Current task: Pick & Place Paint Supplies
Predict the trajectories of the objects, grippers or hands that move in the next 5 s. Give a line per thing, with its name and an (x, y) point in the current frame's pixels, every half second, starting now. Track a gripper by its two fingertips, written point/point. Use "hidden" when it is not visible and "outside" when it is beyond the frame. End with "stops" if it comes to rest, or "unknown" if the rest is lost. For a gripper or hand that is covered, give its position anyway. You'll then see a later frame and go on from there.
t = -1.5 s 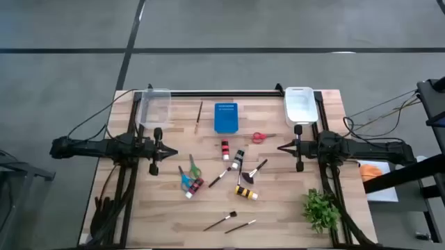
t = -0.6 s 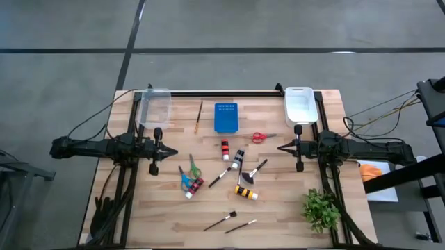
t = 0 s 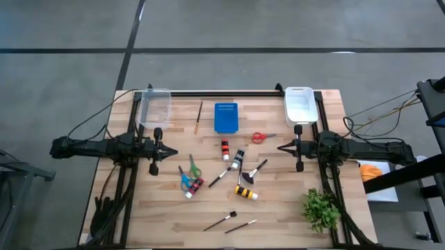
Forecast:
robot's left gripper: (178, 152)/(178, 153) (178, 152)/(178, 153) (178, 152)/(178, 153) (178, 152)/(178, 153) (178, 152)/(178, 153) (178, 152)/(178, 153) (178, 152)/(178, 153) (178, 152)/(178, 153) (178, 150)/(178, 152) (173, 143)/(173, 144) (170, 133)/(171, 143)
robot's right gripper: (277, 149)/(277, 149) (277, 149)/(277, 149) (285, 148)/(285, 148) (281, 148)/(281, 148) (282, 147)/(282, 147) (283, 145)/(283, 145) (289, 140)/(289, 140) (296, 140)/(296, 140) (294, 142)/(294, 142) (285, 148)/(285, 148) (262, 144)/(262, 144)

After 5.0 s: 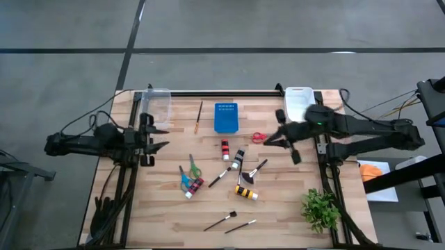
thin black paintbrush: (240, 174) (240, 174) (240, 174) (239, 173) (237, 170) (235, 168) stops
robot's left gripper: (170, 133)/(171, 143) (183, 155)/(181, 168) stops
robot's right gripper: (262, 144)/(262, 144) (249, 154)/(246, 145) (244, 165)/(238, 158) (242, 163)/(236, 156) (243, 160)/(237, 154) (243, 156)/(238, 149) (243, 156)/(237, 150) (243, 157)/(237, 150) (243, 158)/(238, 151) stops

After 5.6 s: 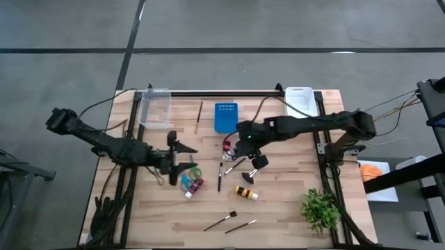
green paint tube: (234, 153) (234, 155) (239, 157) (237, 163) (235, 169) (234, 169) (234, 169) (233, 168) (226, 158) (218, 149) (217, 135)
robot's left gripper: (199, 152)/(199, 164) (227, 155)/(226, 166) (229, 159)/(228, 169) (230, 164)/(229, 174) (230, 167)/(228, 177) (231, 168)/(229, 178) (231, 170)/(230, 175) (231, 169)/(230, 175) (231, 169)/(230, 175) (226, 162)/(225, 168) (216, 122)/(218, 127)
robot's right gripper: (241, 155)/(239, 148) (242, 158)/(238, 151) (242, 161)/(239, 154) (243, 168)/(239, 161) (241, 171)/(237, 164) (239, 171)/(236, 164) (240, 171)/(236, 164) (238, 171)/(235, 163) (238, 172)/(235, 164) (244, 176)/(238, 161) (254, 187)/(249, 171)

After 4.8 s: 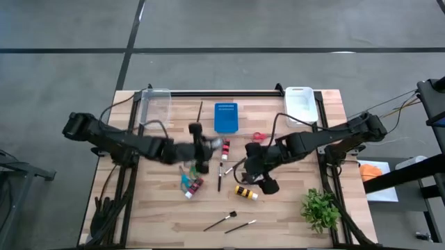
green paint tube: (214, 144) (221, 121) (224, 107) (223, 106) (221, 108) (221, 110) hidden hidden (221, 110) stops
robot's left gripper: (217, 137)/(218, 143) (218, 108)/(219, 113) (225, 101)/(226, 106) (222, 104)/(224, 108) (221, 105)/(222, 109) (220, 104)/(222, 111) (223, 98)/(226, 107) (219, 110)/(219, 121) (218, 156)/(213, 167) (223, 171)/(218, 183) (224, 173)/(220, 185)
robot's right gripper: (251, 184)/(245, 168) (257, 191)/(253, 175) (264, 191)/(261, 176) (268, 185)/(266, 169) (268, 185)/(265, 169) (267, 185)/(264, 169) (267, 185)/(264, 169) (267, 186)/(264, 170) (260, 201)/(258, 185) (256, 204)/(256, 189) (254, 205)/(255, 190)

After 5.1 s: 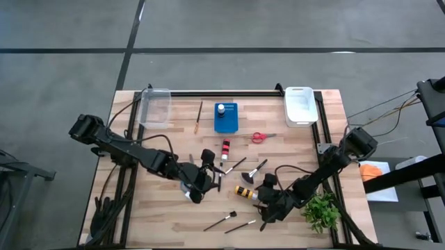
yellow paint tube: (246, 193) (247, 193) (246, 193) (244, 195) (242, 196) (240, 197) (238, 198) (238, 181) (238, 151) (236, 126) (232, 113)
robot's left gripper: (224, 173)/(220, 185) (224, 173)/(220, 185) (224, 173)/(220, 185) (228, 184)/(224, 193) (234, 192)/(234, 192) (235, 195)/(235, 195) (236, 196)/(236, 196) (228, 186)/(228, 187) (201, 185)/(201, 185) (198, 183)/(198, 183) (197, 183)/(197, 183)
robot's right gripper: (253, 205)/(254, 190) (253, 201)/(254, 191) (255, 197)/(255, 193) (253, 199)/(253, 194) (251, 201)/(251, 196) (248, 201)/(248, 196) (246, 201)/(246, 195) (247, 196)/(247, 190) (246, 161)/(247, 156) (239, 126)/(240, 122) (232, 110)/(233, 106)

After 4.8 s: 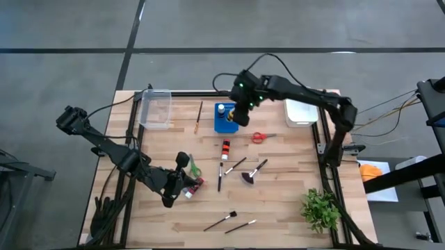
robot's right gripper: (233, 113)/(234, 110) (230, 106)/(231, 103) (230, 108)/(231, 105) (230, 108)/(231, 104) (229, 109)/(230, 105) (229, 111)/(231, 104) (233, 108)/(235, 101) (246, 143)/(244, 135) (238, 166)/(231, 158) (233, 163)/(227, 155) (229, 164)/(222, 157)

